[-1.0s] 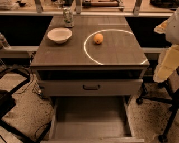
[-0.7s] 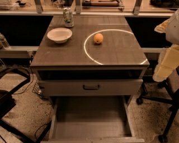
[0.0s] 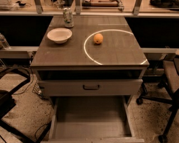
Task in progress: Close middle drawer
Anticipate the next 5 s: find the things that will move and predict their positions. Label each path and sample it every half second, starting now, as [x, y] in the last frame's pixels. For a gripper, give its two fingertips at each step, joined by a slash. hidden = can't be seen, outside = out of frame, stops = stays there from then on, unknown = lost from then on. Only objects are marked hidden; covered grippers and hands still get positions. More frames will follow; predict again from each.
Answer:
gray drawer with black handle: [92, 122] [92, 122] [92, 122] [92, 122] [92, 122] [92, 122] [92, 122] [92, 122] [92, 122] [92, 119] [92, 115]

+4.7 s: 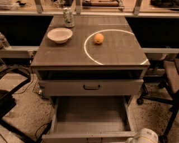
gray drawer with black handle: [92, 118] [92, 114] [92, 111] [91, 108] [91, 105] [91, 103] [91, 101] [91, 99] [91, 97] [91, 96] [91, 96]
robot gripper: outside outside outside [113, 126]/[115, 130] [111, 121]/[112, 126] [109, 118]/[110, 123] [107, 115]/[109, 120] [106, 112]/[108, 116] [105, 110]/[107, 114] [105, 109]/[107, 113] [106, 108]/[107, 112]

